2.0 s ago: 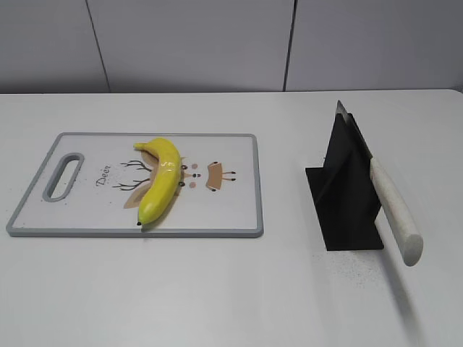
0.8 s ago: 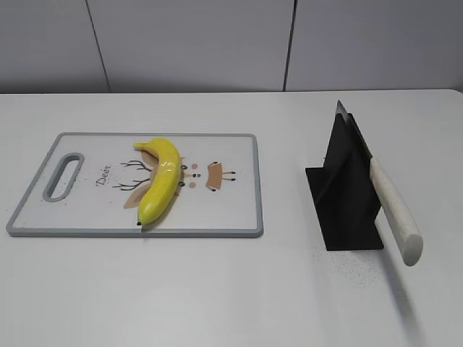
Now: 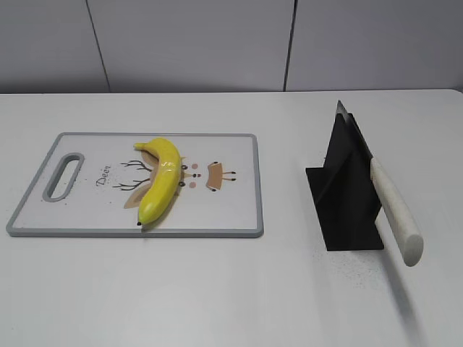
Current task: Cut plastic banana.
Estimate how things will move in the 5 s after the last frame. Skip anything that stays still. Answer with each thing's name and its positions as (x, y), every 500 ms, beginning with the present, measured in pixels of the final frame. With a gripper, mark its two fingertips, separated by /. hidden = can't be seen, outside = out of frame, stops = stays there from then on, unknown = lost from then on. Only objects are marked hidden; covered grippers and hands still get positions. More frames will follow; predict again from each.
white-handled kitchen knife: (379, 181) (379, 181) (379, 181) (379, 181) (379, 181) (379, 181) (379, 181) (380, 180) (391, 169) (396, 111) (381, 73)
robot's right gripper: outside outside outside outside (424, 190)/outside (382, 211)/(428, 206) (378, 235)/(415, 234) (387, 233)/(404, 232) (399, 221)/(417, 221) (411, 165)/(430, 165) (398, 116)/(416, 114)

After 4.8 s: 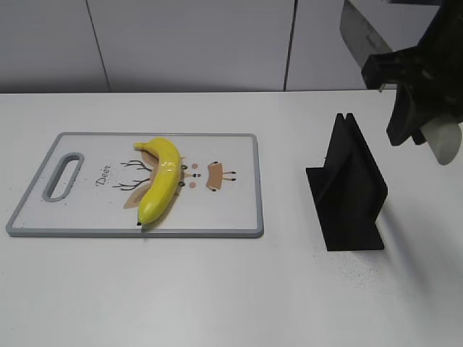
white-handled kitchen knife: (397, 79) (363, 67) (329, 56) (292, 50) (243, 70) (203, 79) (184, 70) (181, 62) (181, 65) (182, 68) (182, 72)
robot's left gripper: outside outside outside outside outside (77, 40)/(84, 89) (106, 54)/(110, 86) (111, 66)/(112, 69) outside/(74, 36) (93, 42)/(98, 75) (107, 62)/(107, 66)
robot's right gripper: (405, 131)/(424, 130) (391, 97)/(408, 93) (386, 103)/(397, 95) (350, 84)/(357, 74) (316, 98)/(317, 88) (283, 119)/(282, 110) (258, 90)/(258, 80) (257, 90)/(257, 80) stops

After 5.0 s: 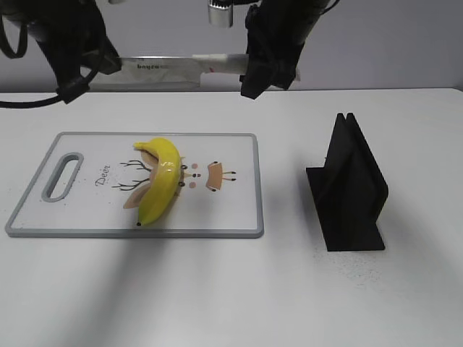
white-handled kitchen knife: (182, 72) (185, 88) (189, 120) (192, 148) (192, 148) (190, 146) (187, 117) (185, 97) (196, 89) (212, 78) (266, 66)
robot's left gripper: (107, 62)/(107, 66) (116, 77)/(116, 80) (133, 142)/(133, 144) (137, 155)/(137, 157) (138, 155)/(138, 157) (136, 146)/(136, 149) (125, 113)/(126, 116) (114, 86)/(118, 102) (98, 35)/(115, 78) outside outside
robot's right gripper: (257, 94)/(257, 84) (258, 95)/(258, 86) (251, 150)/(251, 142) (252, 165)/(252, 158) (252, 166)/(252, 159) (251, 160)/(251, 152) (251, 127)/(251, 119) (246, 116)/(248, 108) (250, 105)/(251, 97) (272, 96)/(278, 88) (299, 82)/(310, 77)

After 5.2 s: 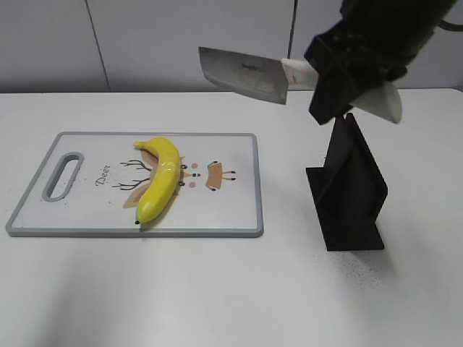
white-handled kitchen knife: (295, 82) (352, 111) (396, 118) (414, 127) (420, 128) (412, 131) (399, 148) (388, 165) (380, 177) stops
robot's right gripper: (331, 119)/(343, 114) (382, 158)/(397, 155) (424, 158)/(443, 157) (440, 169)/(460, 169) (442, 168)/(462, 168) (433, 172)/(452, 171) (417, 193)/(435, 192) (394, 200)/(410, 201) (381, 213)/(397, 213) (365, 208)/(416, 209) (410, 201)/outside

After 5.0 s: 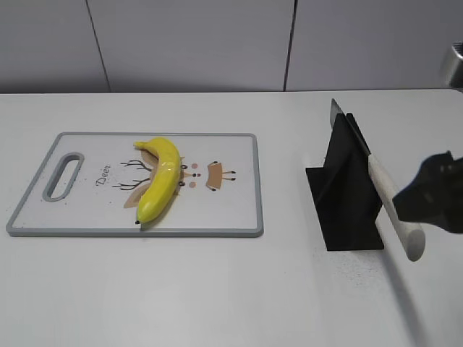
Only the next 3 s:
robot's right gripper: (417, 207)/outside outside outside outside stops

